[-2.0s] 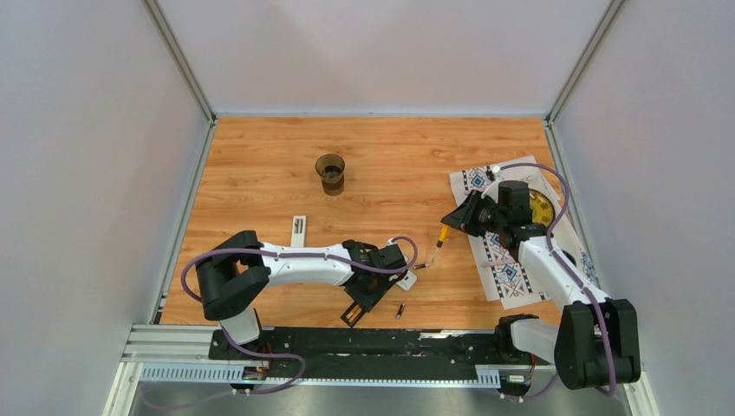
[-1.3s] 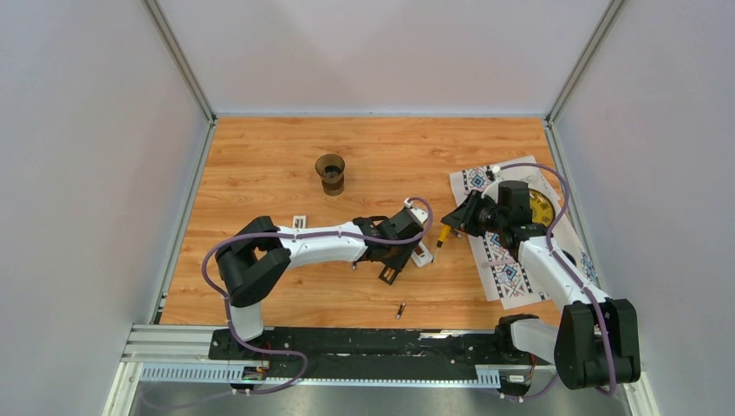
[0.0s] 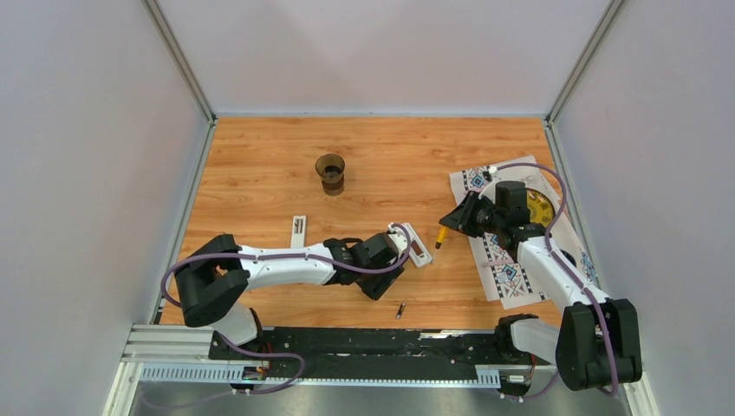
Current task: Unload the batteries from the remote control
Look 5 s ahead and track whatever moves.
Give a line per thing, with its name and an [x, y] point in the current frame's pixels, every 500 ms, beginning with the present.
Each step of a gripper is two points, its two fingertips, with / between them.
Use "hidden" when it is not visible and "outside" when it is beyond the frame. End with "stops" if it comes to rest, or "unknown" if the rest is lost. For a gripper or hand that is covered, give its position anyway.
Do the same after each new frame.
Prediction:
yellow-handled screwdriver: [440, 240] [417, 245] [401, 246] [391, 245] [385, 246] stops
robot's left gripper: [367, 274]/[383, 290] [366, 288]/[376, 297] [355, 284]/[372, 298] stops
robot's right gripper: [441, 221]/[444, 223] [418, 222]/[421, 222] [400, 224]/[403, 225] [389, 225]/[393, 225] [381, 227]/[384, 228] [380, 234]/[384, 234] stops

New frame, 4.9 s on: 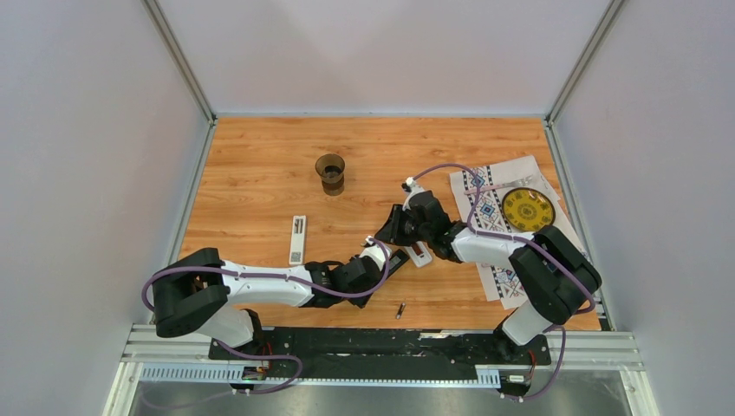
yellow-handled screwdriver: [380, 251] [383, 245] [381, 238] [376, 233] [372, 234] [365, 233] [364, 237] [365, 243] [370, 241] [391, 229] [395, 233]
robot's left gripper: [360, 286]/[370, 294] [355, 276]/[376, 292] [346, 251]/[369, 265] [366, 255]/[382, 267] [379, 257]/[379, 257] [367, 255]/[367, 255] [363, 262]/[363, 262] [364, 265]/[364, 265] [348, 252]/[365, 271] [336, 264]/[357, 279] [343, 274]/[363, 289]
robot's right gripper: [377, 236]/[380, 236] [379, 226]/[382, 226] [379, 217]/[381, 216] [371, 214]/[373, 213] [368, 214]/[370, 213] [363, 213]/[374, 203] [365, 223]/[368, 215] [367, 227]/[368, 226] [372, 223]/[373, 222] [396, 214]/[398, 213] [398, 218]/[401, 218]

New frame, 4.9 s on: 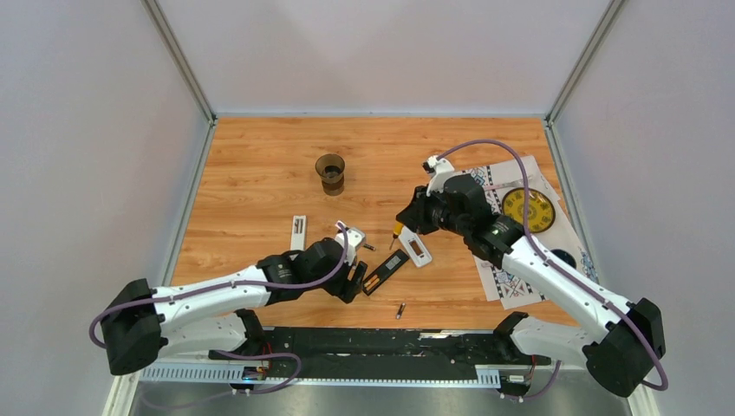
yellow-handled screwdriver: [396, 232] [388, 242] [388, 246] stops
robot's left gripper: [341, 273]/[361, 288] [351, 281]/[368, 296] [365, 281]/[374, 289] stops
robot's right gripper: [399, 217]/[402, 216] [390, 225]/[393, 224] [389, 232]/[391, 231] [387, 241]/[389, 241] [385, 241]/[388, 241] [386, 239]/[388, 239] [380, 246]/[382, 246] [394, 238]/[396, 238] [393, 240]/[395, 240] [388, 238]/[390, 239] [385, 235]/[387, 236]

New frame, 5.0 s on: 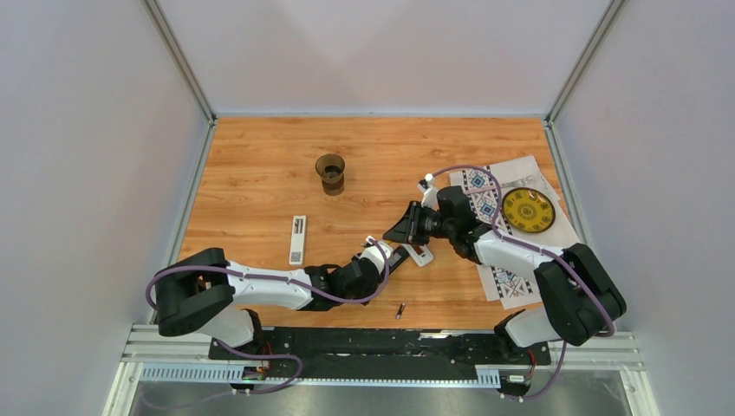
robot's left gripper: [366, 280]/[375, 288] [366, 280]/[375, 288] [366, 280]/[375, 288] [366, 280]/[375, 288] [366, 280]/[375, 288] [365, 280]/[375, 287] [357, 281]/[372, 291] [348, 272]/[369, 285] [341, 273]/[360, 282] [351, 288]/[356, 290] [361, 289]/[361, 289]

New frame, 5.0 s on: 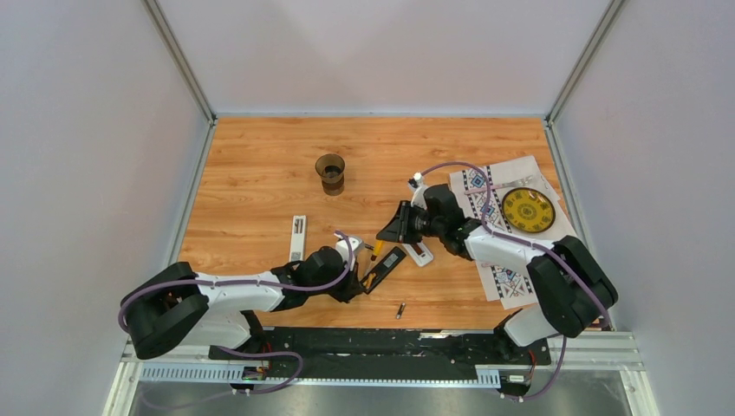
yellow-handled screwdriver: [376, 252] [374, 259] [386, 252] [385, 256] [379, 260] [386, 253] [388, 254] [389, 256] [393, 252] [396, 248] [401, 248]
orange battery: [372, 282] [373, 280] [373, 280] [373, 280] [376, 278] [377, 279] [379, 280] [381, 283] [383, 291] [385, 299] [386, 303]
orange battery: [370, 279] [371, 278] [371, 278] [371, 278] [374, 277] [374, 277] [375, 277] [378, 276] [380, 276] [381, 277] [387, 278]
robot's left gripper: [361, 289]/[361, 289] [362, 287]/[362, 287] [362, 287]/[362, 287] [363, 287]/[363, 287] [364, 286]/[364, 286] [364, 286]/[364, 286] [365, 285]/[365, 285] [367, 284]/[367, 284] [358, 280]/[368, 285] [361, 274]/[375, 280] [384, 283]/[393, 287]
robot's right gripper: [378, 236]/[380, 237] [375, 245]/[377, 246] [390, 233]/[393, 233] [387, 241]/[389, 242] [380, 245]/[383, 245] [389, 236]/[391, 236] [391, 236]/[394, 236] [387, 244]/[389, 244] [391, 242]/[393, 241] [400, 230]/[403, 230] [405, 229]/[408, 230]

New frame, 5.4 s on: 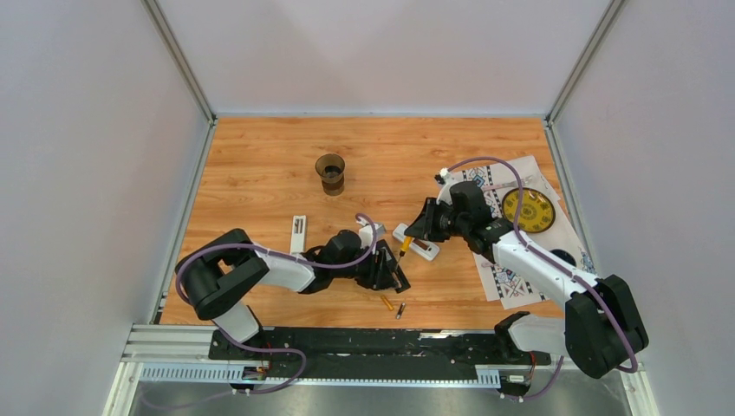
yellow-handled screwdriver: [404, 249] [408, 253] [408, 257] [408, 259] [407, 260] [404, 257] [404, 258] [405, 261] [400, 262] [396, 262] [395, 253]
orange battery: [396, 278] [396, 278] [397, 278] [397, 278] [397, 278] [397, 278] [396, 278] [394, 280] [391, 287] [388, 293] [388, 293]
robot's left gripper: [390, 281]/[398, 284] [387, 285]/[387, 285] [392, 282]/[392, 282] [390, 281]/[390, 281] [389, 282]/[389, 282] [392, 282]/[392, 282] [390, 281]/[390, 281] [390, 282]/[390, 282] [388, 280]/[388, 280] [376, 281]/[376, 281] [351, 252]/[369, 255]

